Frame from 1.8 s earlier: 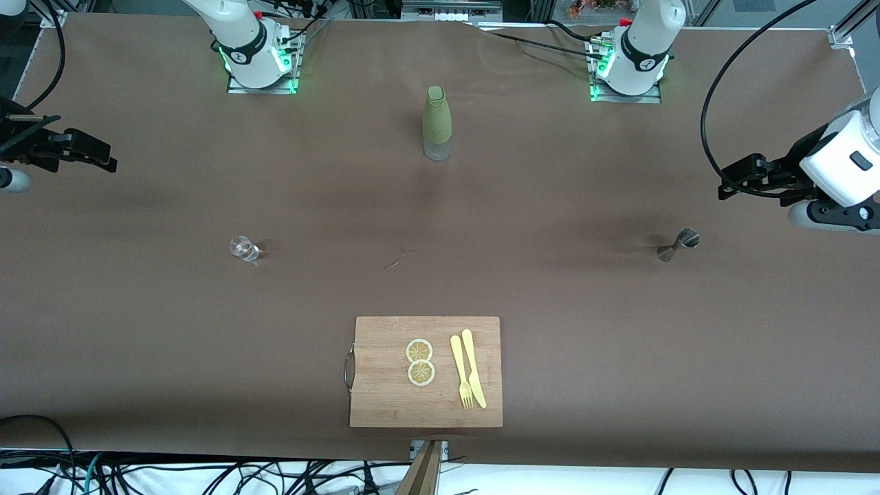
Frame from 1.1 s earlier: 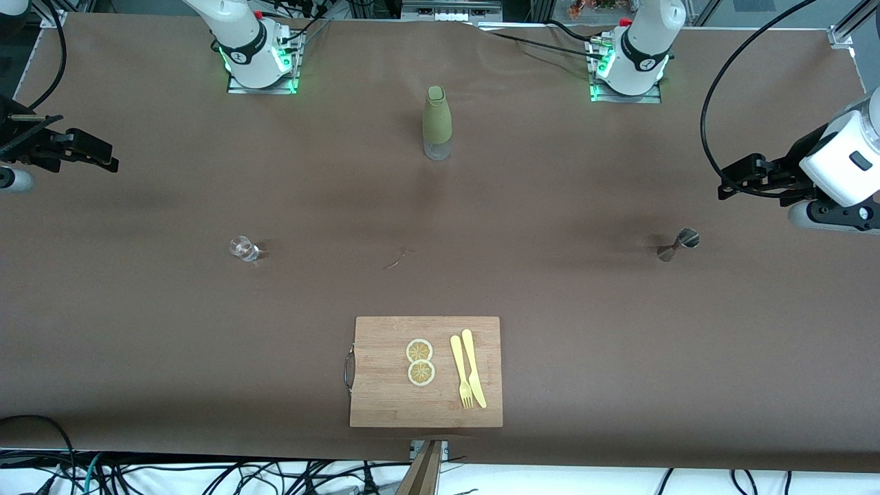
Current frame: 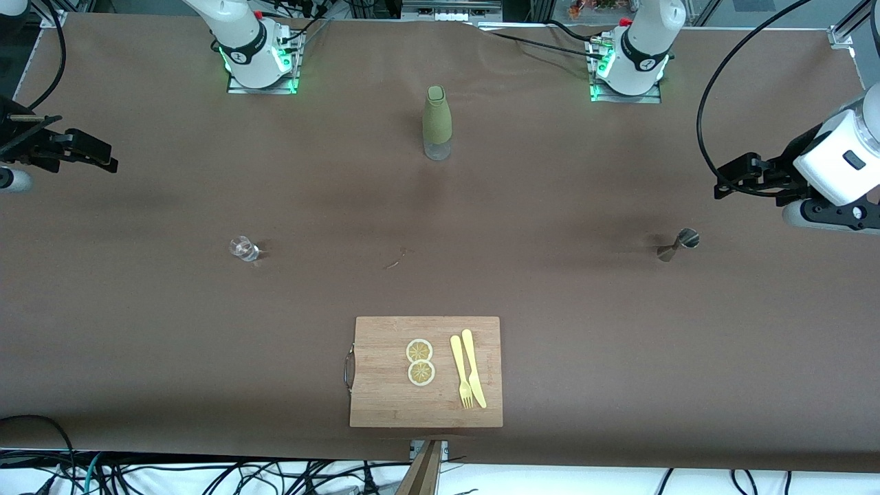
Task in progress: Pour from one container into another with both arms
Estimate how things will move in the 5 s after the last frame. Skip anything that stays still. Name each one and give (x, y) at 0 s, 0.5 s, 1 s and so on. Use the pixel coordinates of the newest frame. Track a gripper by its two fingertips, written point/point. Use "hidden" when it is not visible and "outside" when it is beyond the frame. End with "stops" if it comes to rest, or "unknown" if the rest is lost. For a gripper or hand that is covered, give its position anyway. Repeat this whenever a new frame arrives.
robot's left gripper: (717, 195)/(774, 201) (715, 195)/(771, 202) (720, 205)/(772, 216) (741, 201)/(771, 230) (730, 202)/(735, 242) (711, 206)/(713, 245) (692, 221)/(698, 258) (674, 228)/(681, 263) (667, 228)/(673, 262) (664, 231)/(669, 257) (666, 231)/(670, 255)
robot's right gripper: (59, 167)/(112, 167) (63, 170)/(116, 170) (71, 188)/(123, 178) (73, 205)/(118, 184) (123, 239)/(147, 204) (179, 261)/(187, 224) (213, 277)/(218, 240) (230, 272)/(233, 237) (252, 267)/(252, 233) (257, 267)/(258, 234) (261, 264)/(261, 235)

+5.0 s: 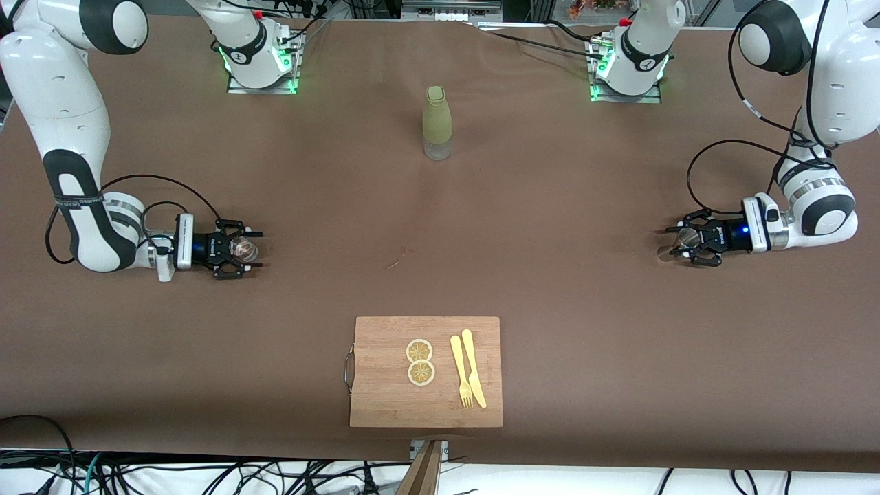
small clear glass cup: (245, 249) (245, 249) (244, 248) (243, 248) (245, 250) (252, 253) (259, 257) (279, 251) (312, 238) (329, 227) (342, 219)
metal jigger: (679, 245) (669, 247) (626, 253) (545, 261) (479, 253) (439, 248) (399, 243) (391, 244) stops
robot's left gripper: (666, 231)/(670, 255) (665, 239)/(667, 247) (617, 257)/(618, 265) (535, 259)/(535, 267) (456, 249)/(455, 257) (410, 242)/(410, 250) (386, 239)/(385, 248) (381, 240)/(380, 248) stops
robot's right gripper: (261, 264)/(261, 235) (264, 257)/(264, 240) (266, 254)/(266, 239) (266, 253)/(266, 241) (267, 256)/(267, 246) (275, 260)/(275, 252) (287, 262)/(287, 254) (309, 257)/(308, 248) (339, 242)/(338, 233) (356, 234)/(355, 225) (363, 229)/(363, 220)

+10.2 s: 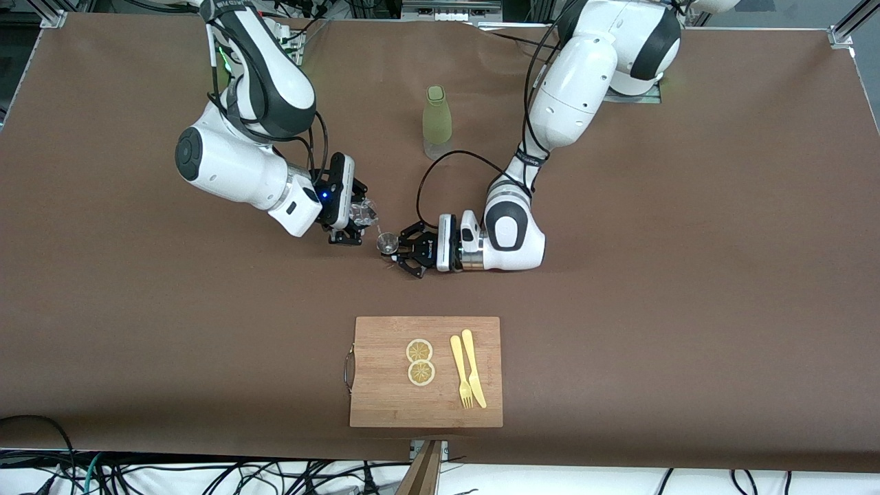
small clear glass cup: (362, 213) (370, 212) (354, 218) (293, 235) (267, 236) (246, 235) (229, 239) (224, 249) (231, 258) stops
metal jigger: (389, 249) (389, 249) (389, 250) (398, 259) (450, 266) (505, 272) (565, 274) (627, 266) (665, 251) (693, 239) (693, 236)
robot's left gripper: (381, 246)/(380, 255) (380, 247)/(380, 255) (380, 247)/(379, 255) (388, 258)/(387, 266) (416, 265)/(415, 273) (474, 275)/(473, 284) (556, 273)/(555, 282) (620, 265)/(620, 273) (660, 249)/(660, 257) (682, 238)/(683, 246) (682, 235)/(682, 243)
robot's right gripper: (372, 227)/(373, 218) (389, 224)/(390, 215) (379, 229)/(380, 220) (317, 247)/(318, 238) (270, 251)/(271, 244) (251, 248)/(252, 241) (254, 246)/(255, 239) (246, 261)/(248, 254) (253, 270)/(255, 263) (254, 276)/(258, 260) (236, 285)/(245, 252)

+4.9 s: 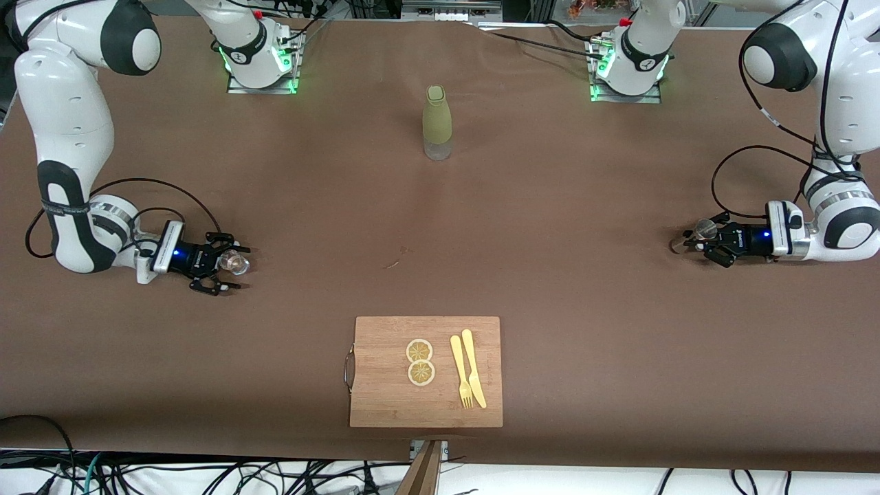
robot's left gripper: (683, 236)/(683, 243) (678, 235)/(678, 242) (684, 224)/(684, 250) (710, 215)/(701, 249) (737, 210)/(727, 246) (762, 193)/(757, 230) (749, 184)/(757, 220) (733, 177)/(754, 213) (738, 180)/(768, 219) (714, 177)/(761, 196) (721, 182)/(776, 197)
robot's right gripper: (239, 285)/(248, 252) (204, 279)/(213, 245) (158, 268)/(165, 230) (123, 251)/(136, 214) (85, 228)/(110, 195) (73, 204)/(113, 182) (59, 179)/(110, 173) (49, 173)/(103, 170) (38, 178)/(93, 175) stops

